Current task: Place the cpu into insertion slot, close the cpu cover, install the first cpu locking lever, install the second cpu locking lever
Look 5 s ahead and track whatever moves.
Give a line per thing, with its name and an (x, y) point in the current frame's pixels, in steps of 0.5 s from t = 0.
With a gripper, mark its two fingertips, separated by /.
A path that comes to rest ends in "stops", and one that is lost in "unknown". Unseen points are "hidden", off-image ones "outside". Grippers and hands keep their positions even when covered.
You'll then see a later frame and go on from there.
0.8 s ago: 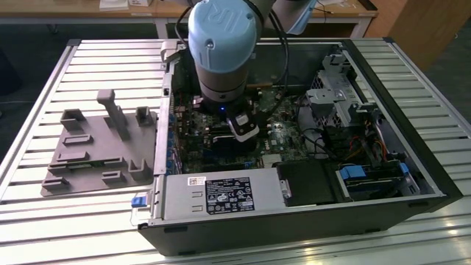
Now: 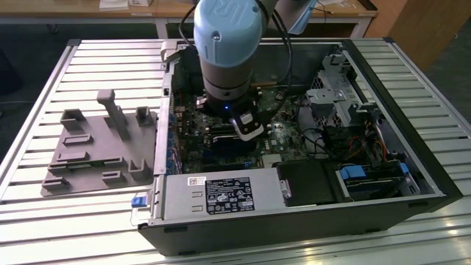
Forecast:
gripper: (227, 121)/(227, 121) (233, 121)/(233, 121) (239, 120)/(239, 120) (241, 120)/(241, 120) (241, 118)/(241, 118) (241, 118)/(241, 118) (241, 118)/(240, 118) (240, 117)/(240, 117) stops

